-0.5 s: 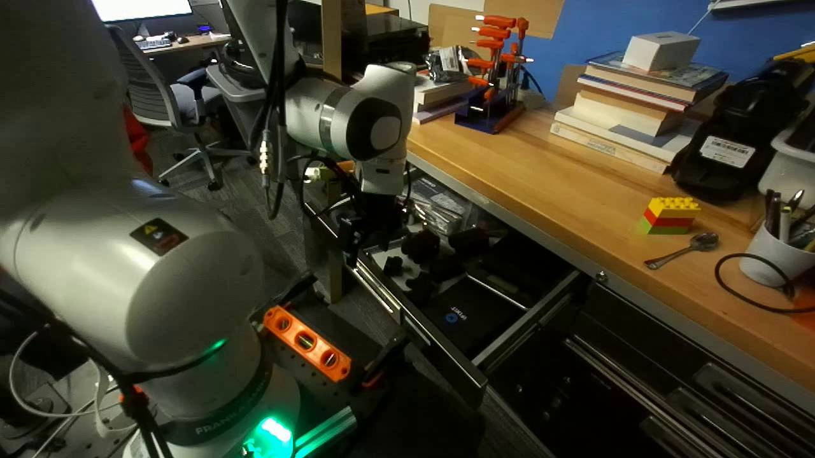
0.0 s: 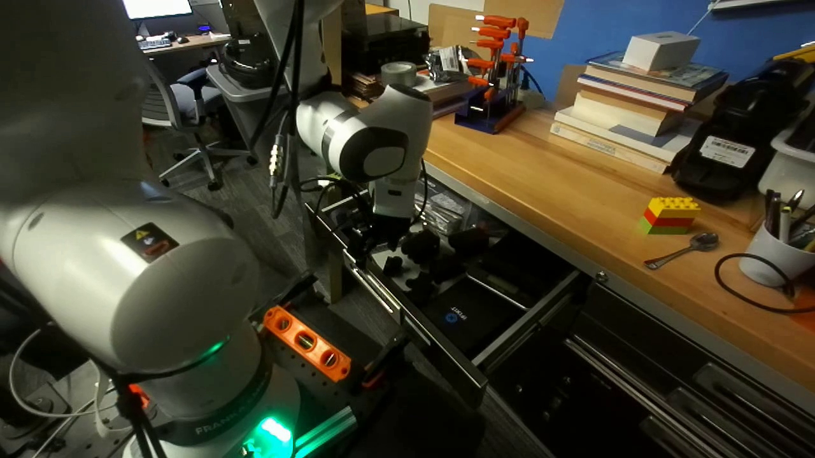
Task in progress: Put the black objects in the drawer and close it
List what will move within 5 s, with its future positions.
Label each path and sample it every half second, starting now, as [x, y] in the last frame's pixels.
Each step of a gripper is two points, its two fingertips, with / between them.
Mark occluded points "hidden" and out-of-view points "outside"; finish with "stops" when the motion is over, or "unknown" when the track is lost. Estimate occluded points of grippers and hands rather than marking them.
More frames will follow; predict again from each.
black metal drawer: [437, 277] [446, 272] [455, 266] [473, 256] [479, 253] stops
gripper: [361, 266]/[389, 249] [365, 267]/[392, 247] [377, 255]/[401, 231] [392, 230]/[411, 203] [402, 221]/[416, 192] [407, 225]/[418, 193] [385, 266]/[408, 234] [364, 263]/[389, 239] [370, 266]/[388, 247] [368, 282]/[384, 266] [370, 283]/[385, 266]

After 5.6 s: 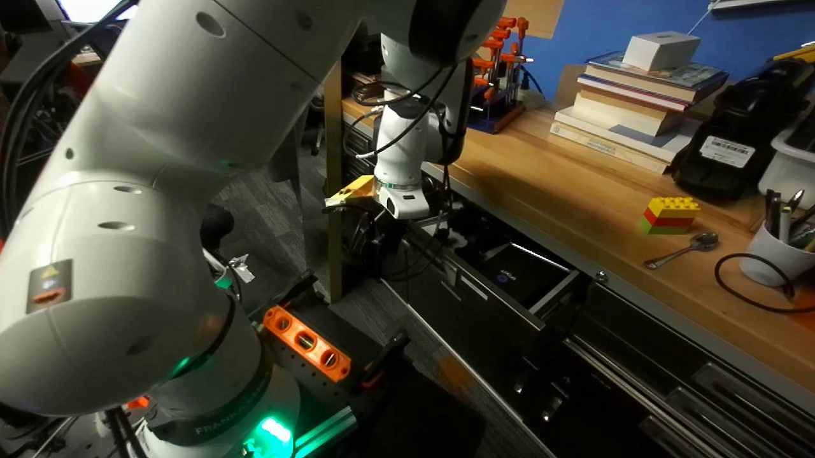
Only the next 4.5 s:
black metal drawer: [483, 251] [495, 245] [509, 238] [513, 235] stops
gripper: [376, 277]/[391, 255] [393, 269]/[405, 244] [417, 250]/[424, 223] [423, 238]/[428, 210] [424, 236]/[428, 208] [424, 239]/[424, 212] [420, 254]/[410, 228] [433, 259]/[404, 228] [425, 250]/[380, 226] [428, 221]/[378, 205]

